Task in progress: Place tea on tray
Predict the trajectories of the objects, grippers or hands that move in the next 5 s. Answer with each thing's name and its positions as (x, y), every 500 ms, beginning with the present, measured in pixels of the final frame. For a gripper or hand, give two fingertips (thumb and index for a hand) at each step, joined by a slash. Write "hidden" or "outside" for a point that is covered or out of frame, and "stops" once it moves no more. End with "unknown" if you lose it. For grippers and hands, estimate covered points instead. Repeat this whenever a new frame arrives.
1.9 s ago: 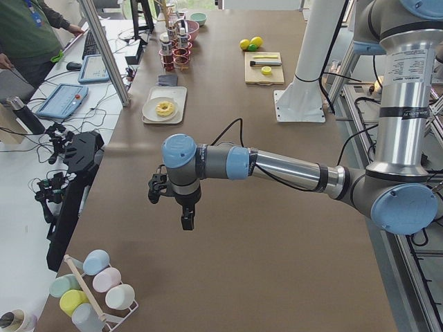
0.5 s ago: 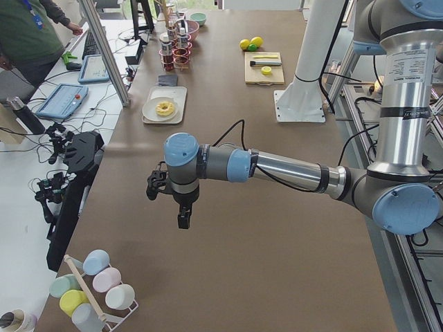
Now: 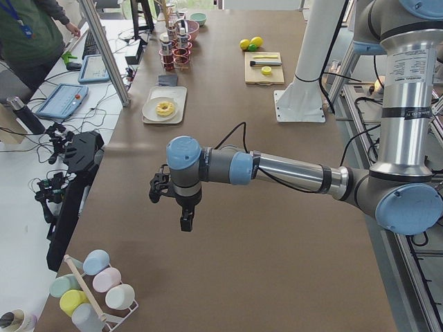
hand on the left: outside outside outside outside outside outside outside (4, 82)/(2, 86) (21, 73)/(22, 77) (39, 64)/(42, 68) (42, 58)/(45, 59)
hand on the right: (74, 35)/(80, 37) outside outside outside outside outside (20, 49)/(25, 53) (23, 51)/(28, 56) (29, 52)/(34, 55) (35, 52)/(40, 53) (36, 49)/(41, 49)
robot's left gripper: (188, 228)/(193, 204) (188, 227)/(194, 203) (184, 210)/(192, 187) (179, 202)/(190, 180) (179, 200)/(189, 178) stops
robot's right gripper: (217, 7)/(217, 2) (217, 5)/(216, 0) (210, 7)/(209, 2) (204, 22)/(203, 17) (194, 33)/(194, 27) (191, 35)/(190, 28) (186, 37)/(186, 31) stops

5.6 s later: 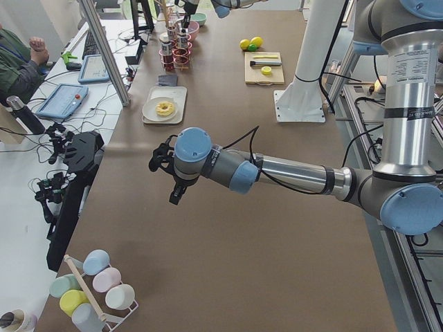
bottle of dark tea with white cap: (183, 45) (182, 41) (182, 36) (182, 33) (183, 39) (185, 44) (192, 56) (202, 73) (212, 90) (217, 97) (219, 99)
hand on the left: (42, 50)/(46, 49) (42, 50)/(46, 49) (39, 50)/(43, 50) (37, 50)/(41, 50) (37, 50)/(40, 50) (36, 50)/(40, 50) (32, 53)/(36, 53) (26, 57)/(30, 59) (20, 60)/(24, 65) (35, 60)/(39, 63) (59, 58)/(65, 58)
hand on the right: (37, 46)/(42, 41) (35, 46)/(40, 41) (32, 46)/(37, 43) (29, 46)/(34, 45) (29, 47)/(34, 45) (28, 47)/(33, 45) (25, 48)/(30, 47) (20, 49)/(26, 50) (15, 51)/(21, 52) outside outside
robot's left gripper: (177, 198)/(189, 176) (177, 199)/(189, 177) (177, 199)/(189, 177) (178, 200)/(190, 178) (181, 203)/(192, 181) (184, 205)/(195, 183) stops
robot's right gripper: (184, 34)/(184, 31) (183, 32)/(183, 29) (181, 25)/(181, 23) (182, 16)/(182, 14) (183, 10)/(183, 8) (184, 24)/(184, 23) (193, 47)/(193, 45) (203, 70)/(203, 67) (212, 80)/(213, 77) (217, 84)/(217, 81) (219, 86)/(219, 83)

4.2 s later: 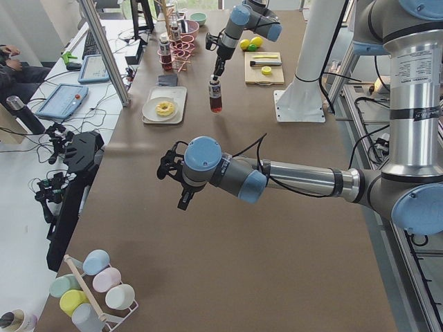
hand on the left: (18, 62)/(22, 66) (43, 60)/(48, 61) (62, 56)/(69, 55) (46, 37)/(52, 40) outside outside outside outside outside outside outside
hand on the right: (14, 51)/(19, 53) outside outside (30, 50)/(36, 56) outside outside outside outside outside outside outside
robot's left gripper: (184, 203)/(194, 180) (184, 203)/(194, 181) (184, 203)/(194, 181) (184, 203)/(194, 180) (180, 179)/(189, 157) (180, 131)/(187, 112) (191, 104)/(196, 87) (201, 91)/(206, 77) (210, 83)/(215, 72) (212, 86)/(217, 76) (215, 90)/(220, 82)
robot's right gripper: (214, 82)/(214, 78) (218, 85)/(218, 82) (219, 86)/(219, 83) (218, 87)/(217, 82) (210, 77)/(210, 69) (199, 61)/(200, 53) (195, 40)/(195, 32) (200, 28)/(200, 21) (206, 17)/(205, 9) stops

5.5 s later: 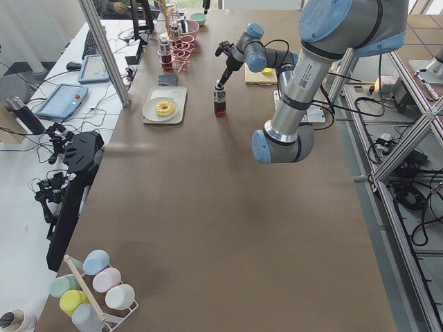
bottle of dark tea with white cap: (219, 100) (219, 100) (219, 100) (219, 100) (219, 100) (219, 96) (218, 93) (199, 83) (176, 72) (167, 75) (159, 79)
robot's left gripper: (218, 88)/(222, 81) (219, 87)/(223, 81) (219, 86)/(223, 81) (219, 86)/(222, 81) (217, 86)/(221, 80) (217, 87)/(220, 82) (216, 80)/(218, 77) (201, 70)/(203, 66) (176, 57)/(178, 53) (159, 58)/(160, 55) (156, 65)/(157, 61)

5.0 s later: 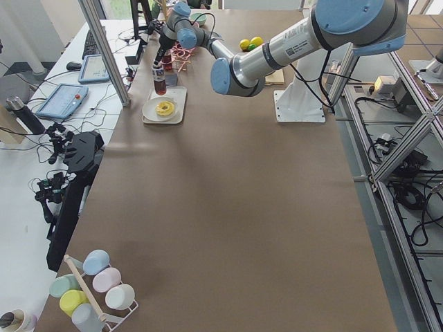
robot's left gripper: (155, 64)/(157, 61) (161, 67)/(163, 63) (162, 67)/(164, 63) (158, 61)/(163, 51) (161, 63)/(166, 52) (157, 111)/(167, 100) (165, 181)/(177, 166) (185, 222)/(191, 200) (191, 234)/(196, 211) (195, 238)/(198, 215) (197, 242)/(200, 218)
robot's right gripper: (209, 12)/(209, 6) (211, 12)/(210, 6) (211, 12)/(210, 6) (210, 10)/(210, 5) (214, 8)/(214, 2) (221, 10)/(222, 4) (221, 12)/(223, 6) (220, 12)/(222, 7) stops

